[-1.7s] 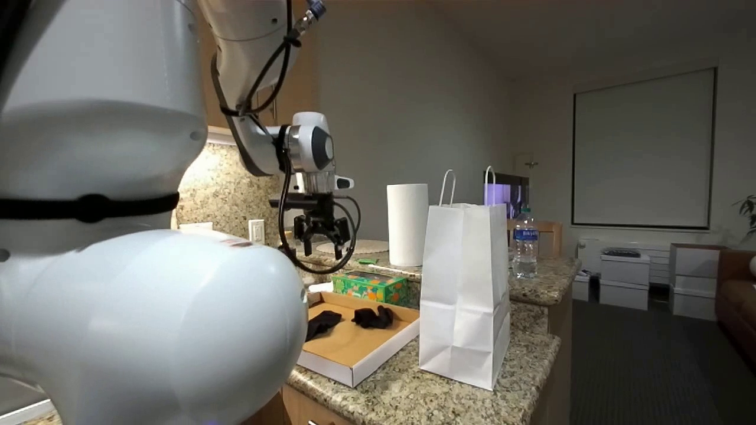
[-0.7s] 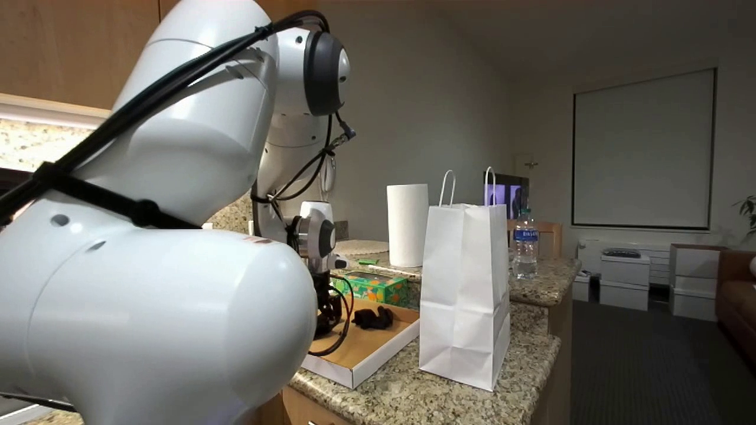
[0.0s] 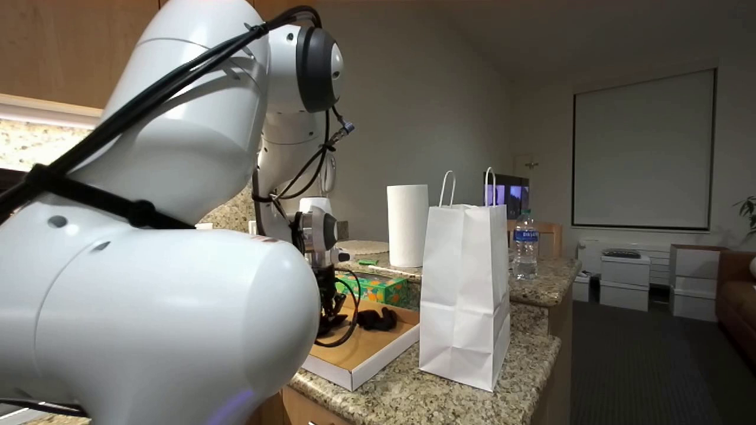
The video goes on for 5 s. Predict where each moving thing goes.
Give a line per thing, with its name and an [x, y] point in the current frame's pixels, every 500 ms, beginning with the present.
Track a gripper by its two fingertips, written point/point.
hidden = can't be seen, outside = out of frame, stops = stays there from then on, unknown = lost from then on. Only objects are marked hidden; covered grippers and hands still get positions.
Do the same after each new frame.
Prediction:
black sock: [327, 323] [328, 287] [333, 234] [363, 160] [417, 123] [474, 133] [479, 160] [474, 193] hidden hidden hidden
gripper: [330, 328]/[321, 326] [330, 309]/[327, 309] [337, 237]/[334, 238] [362, 154]/[360, 155] [434, 113]/[432, 114] [482, 135]/[480, 136] [486, 165]/[483, 167] [476, 157]/[466, 163] [435, 131]/[416, 141] [383, 186]/[361, 187] [368, 256]/[343, 249]

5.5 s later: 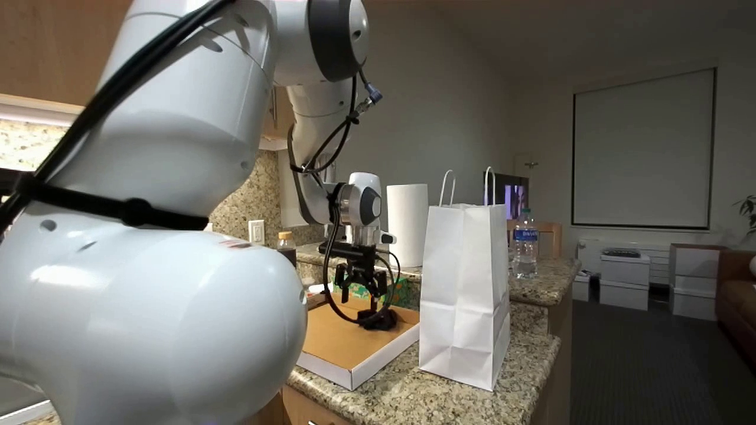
black sock: [374, 319] [374, 319] [378, 317] [382, 316] [379, 301] [375, 228] [400, 135] [449, 120] [463, 161] [459, 202] hidden
gripper: [373, 309]/[347, 302] [378, 320]/[354, 314] [377, 326]/[364, 323] [377, 321]/[374, 320] [369, 287]/[367, 287] [364, 215]/[361, 215] [392, 116]/[390, 116] [440, 87]/[438, 88] [455, 141]/[453, 142] [456, 164]/[452, 164] [443, 134]/[426, 138]

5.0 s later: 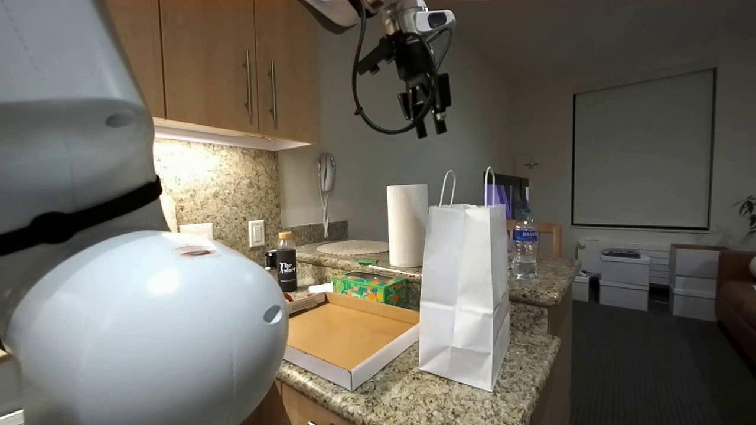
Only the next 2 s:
gripper: [443, 134]/[426, 138] [375, 134]/[348, 142] [342, 180]/[310, 188] [339, 238]/[308, 236] [331, 281]/[300, 274]

